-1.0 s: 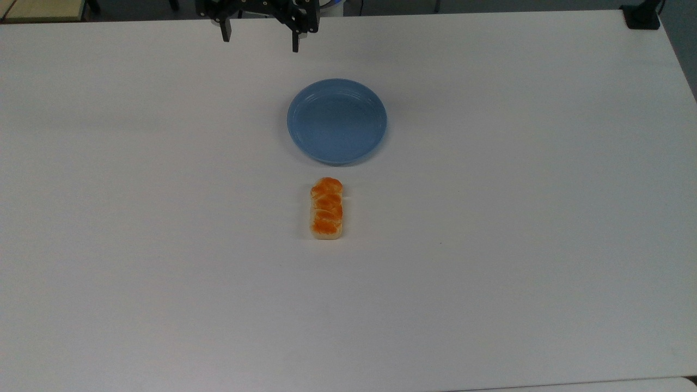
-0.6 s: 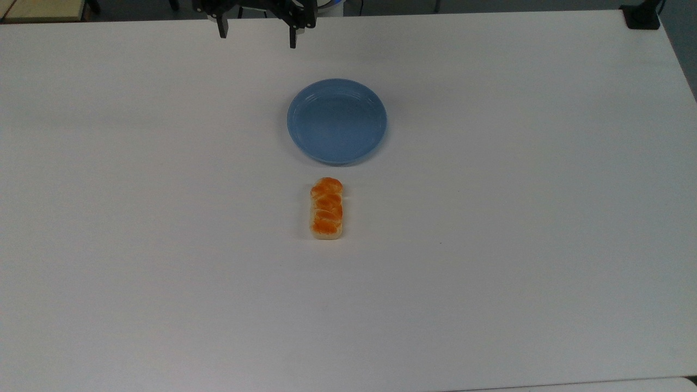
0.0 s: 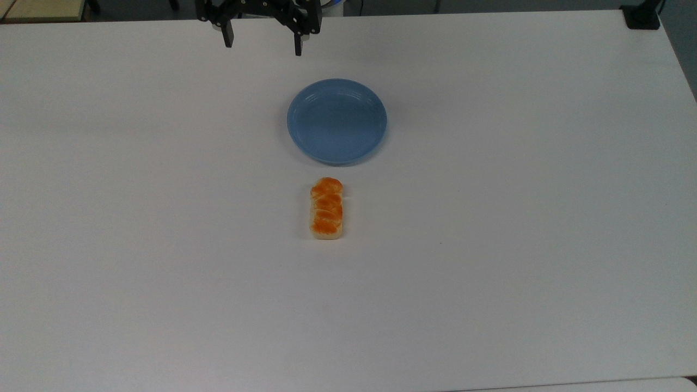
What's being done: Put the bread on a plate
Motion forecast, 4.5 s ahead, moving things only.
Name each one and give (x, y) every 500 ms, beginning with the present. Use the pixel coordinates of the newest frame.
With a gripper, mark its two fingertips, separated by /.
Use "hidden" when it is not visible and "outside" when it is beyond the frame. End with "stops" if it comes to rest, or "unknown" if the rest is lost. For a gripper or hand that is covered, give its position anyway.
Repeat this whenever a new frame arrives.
golden bread roll: (327, 208) (327, 208) (327, 208) (328, 209) (327, 203) (328, 143) (340, 118) stops
gripper: (232, 43)/(294, 50) (257, 114)/(313, 117) (306, 195)/(356, 197) (308, 219)/(350, 220) (316, 221)/(341, 223) (314, 155)/(339, 156) (330, 130)/(352, 129) (328, 128)/(356, 128) (318, 120)/(362, 122) (305, 70)/(359, 72)

